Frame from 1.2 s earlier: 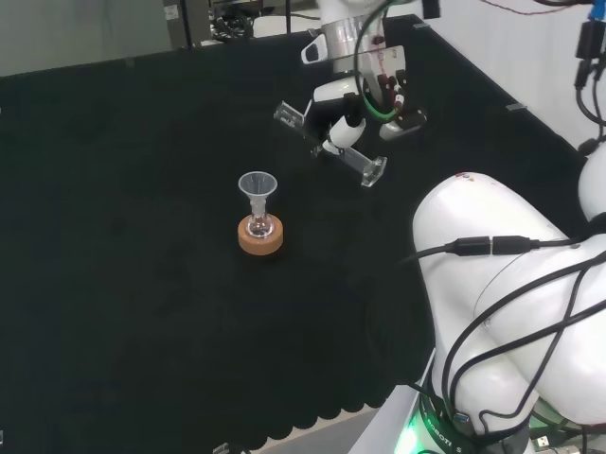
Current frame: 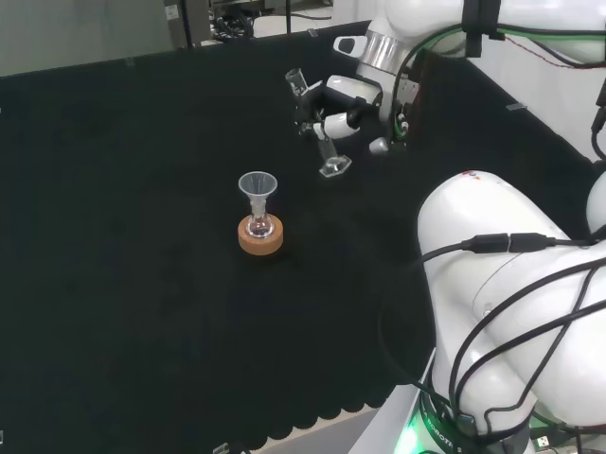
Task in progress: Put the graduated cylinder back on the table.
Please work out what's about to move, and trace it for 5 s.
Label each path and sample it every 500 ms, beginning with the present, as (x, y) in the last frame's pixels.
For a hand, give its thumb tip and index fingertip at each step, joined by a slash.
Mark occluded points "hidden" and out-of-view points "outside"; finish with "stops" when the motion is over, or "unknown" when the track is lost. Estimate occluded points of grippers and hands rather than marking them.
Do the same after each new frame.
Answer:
clear graduated cylinder: (316, 124) (303, 123) (297, 129) (295, 135) (293, 136) (293, 138) (295, 138) (299, 137) stops
white and black robot hand: (303, 130)/(298, 113) (290, 130)/(286, 113) (285, 136)/(282, 119) (283, 142)/(281, 126) (281, 142)/(279, 127) (280, 143)/(278, 128) (284, 145)/(277, 128) (287, 146)/(279, 126) (288, 145)/(282, 115) (291, 141)/(289, 101) (293, 138)/(293, 94)

